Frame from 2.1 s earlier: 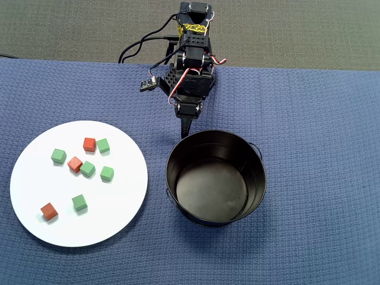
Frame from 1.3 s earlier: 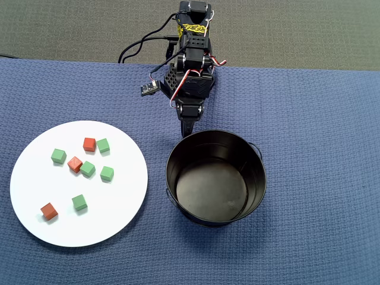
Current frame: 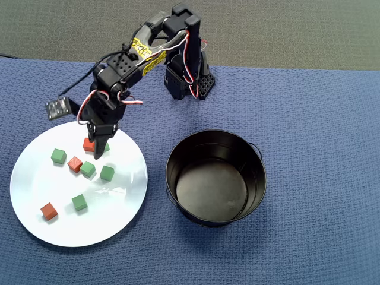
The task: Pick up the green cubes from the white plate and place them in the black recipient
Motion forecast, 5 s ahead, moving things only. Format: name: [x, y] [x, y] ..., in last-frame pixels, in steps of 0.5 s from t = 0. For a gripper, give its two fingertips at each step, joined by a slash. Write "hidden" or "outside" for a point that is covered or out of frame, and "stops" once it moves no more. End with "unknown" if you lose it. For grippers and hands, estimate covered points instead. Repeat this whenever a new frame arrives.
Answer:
green cube: [107, 173] [107, 173] [107, 173] [107, 173] [107, 173] [107, 173] hidden hidden hidden hidden [203, 155]
gripper: [90, 146]/[93, 154] [98, 153]/[98, 166] [112, 157]/[106, 169] [111, 164]/[105, 176] [114, 169]/[110, 180] [113, 170]/[111, 179] [112, 172]/[110, 178] [111, 172]/[111, 174] [110, 170]/[109, 172] [116, 144]/[116, 146] [190, 146]/[191, 148]

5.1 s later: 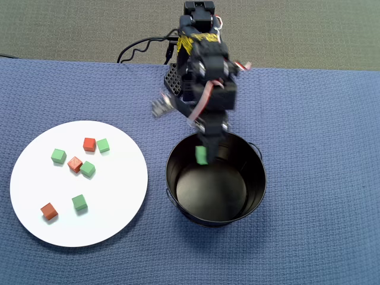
green cube: [203, 155] [216, 166] [229, 177] [236, 183] stops
gripper: [206, 153]/[206, 155] [205, 160]/[210, 172] [108, 143]/[117, 156] [101, 143]/[112, 155] [93, 137]/[102, 150] [91, 139]/[100, 152] [91, 141]/[99, 153] [93, 140]/[101, 153] [96, 141]/[103, 152] [96, 142]/[100, 149] [95, 143]/[96, 144]

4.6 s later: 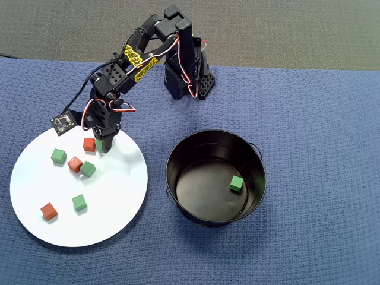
green cube: [102, 145] [98, 142] [107, 139] [164, 144] [223, 158] [220, 165] stops
gripper: [97, 142]/[100, 148] [95, 143]/[95, 144] [91, 135]/[92, 136] [169, 146]/[170, 148] [225, 156]/[234, 166] [107, 150]/[108, 161] [93, 148]/[86, 160] [95, 156]/[84, 166] [92, 161]/[81, 171] [90, 165]/[80, 175] [89, 166]/[86, 169]

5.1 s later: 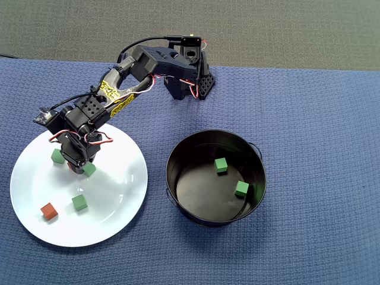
green cube: [88, 169] [86, 154] [134, 147] [197, 173] [218, 191] stops
gripper: [89, 166]/[87, 168] [90, 160]/[89, 162] [114, 137]/[113, 139] [212, 155]/[212, 159] [140, 150]/[137, 160] [95, 159]/[95, 166] [76, 178]/[82, 188] [72, 186]/[81, 196] [79, 197]/[89, 207] [79, 199]/[89, 210] [78, 195]/[87, 207]

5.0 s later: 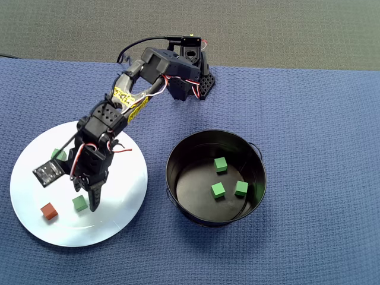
green cube: [218, 191] [218, 191] [218, 191] [218, 191] [218, 191] [218, 191] [218, 191] [218, 191] [220, 191] [224, 192] [226, 192]
green cube: [80, 203] [80, 203] [80, 203] [80, 203] [80, 203] [77, 200] [71, 192] [120, 171] [169, 166] [198, 188] [210, 197]
gripper: [78, 195]/[87, 207] [69, 189]/[77, 202] [70, 192]/[78, 204] [70, 194]/[78, 205] [74, 198]/[81, 208] [75, 200]/[76, 202] [70, 198]/[71, 200] [94, 158]/[94, 160] [196, 161]/[197, 162] [180, 161]/[187, 175] [83, 154]/[81, 165]

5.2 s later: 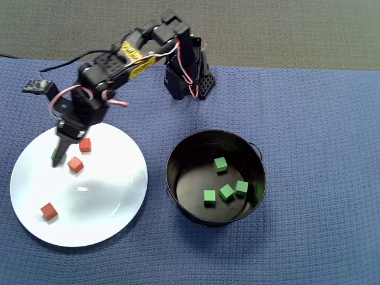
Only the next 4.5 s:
gripper: [63, 153]/[58, 163] [56, 137]/[44, 144] [64, 142]/[52, 150] [58, 147]/[46, 155] [60, 155]/[51, 166] [60, 149]/[55, 162] stops

